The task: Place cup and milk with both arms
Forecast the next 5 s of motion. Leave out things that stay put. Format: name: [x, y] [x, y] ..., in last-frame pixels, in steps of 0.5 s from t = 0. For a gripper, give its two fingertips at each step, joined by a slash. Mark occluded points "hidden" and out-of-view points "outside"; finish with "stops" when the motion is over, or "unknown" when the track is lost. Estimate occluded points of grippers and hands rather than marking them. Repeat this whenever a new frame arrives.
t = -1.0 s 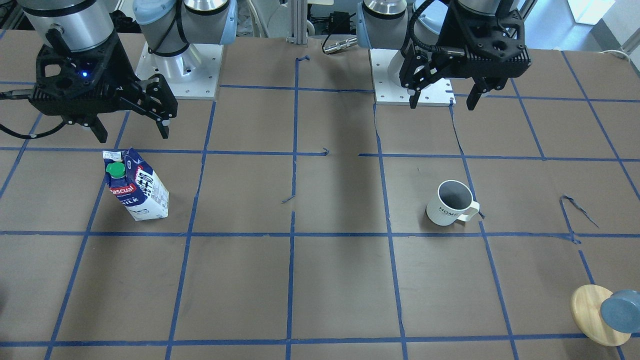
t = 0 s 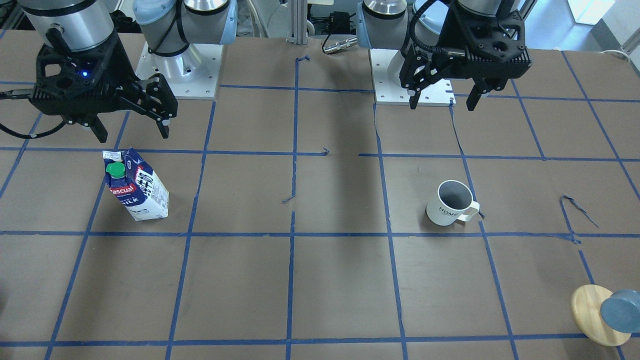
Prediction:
robot's left gripper: [467, 107]/[415, 106] [466, 107]/[414, 106] [465, 108]/[414, 107] [467, 107]/[415, 107] [468, 107]/[416, 107] [465, 111]/[414, 111] [456, 122]/[408, 121] [454, 170]/[414, 167] [450, 185]/[416, 181] [436, 193]/[424, 191] [435, 198]/[433, 198]
robot's right gripper: [164, 136]/[109, 139] [164, 135]/[109, 139] [164, 135]/[108, 139] [164, 135]/[108, 139] [164, 135]/[108, 139] [164, 135]/[108, 139] [168, 146]/[115, 149] [156, 168]/[110, 172] [141, 168]/[97, 173] [141, 171]/[99, 175] [139, 176]/[109, 179]

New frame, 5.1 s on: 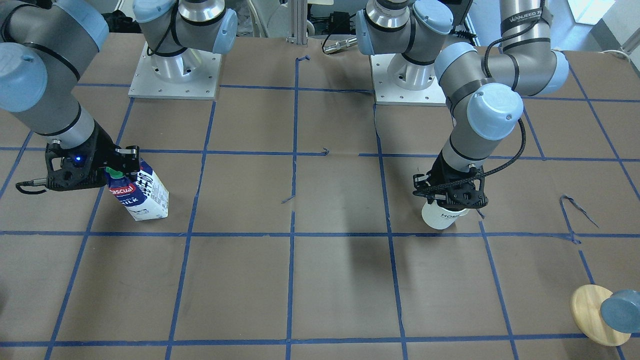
blue and white milk carton: [137, 186] [134, 190] [131, 195] [130, 200] [155, 209] [194, 223] [234, 238] [254, 244] [257, 242] stops
white mug: [445, 207] [394, 220] [342, 232] [294, 244] stops
robot's left gripper: [430, 200]/[428, 200] [362, 212]/[360, 212] [294, 235]/[292, 235] [291, 239]/[277, 245] [338, 231]/[296, 240] [421, 177]/[374, 176] [450, 123]/[400, 119] [450, 118]/[400, 114] [452, 118]/[402, 115] stops
robot's right gripper: [136, 176]/[113, 178] [125, 173]/[113, 174] [112, 174]/[99, 176] [124, 184]/[112, 186] [148, 190]/[136, 192] [219, 219]/[207, 220] [245, 233]/[234, 234] [258, 233]/[247, 233] [260, 232]/[248, 232] [271, 228]/[230, 229] [224, 203]/[175, 208]

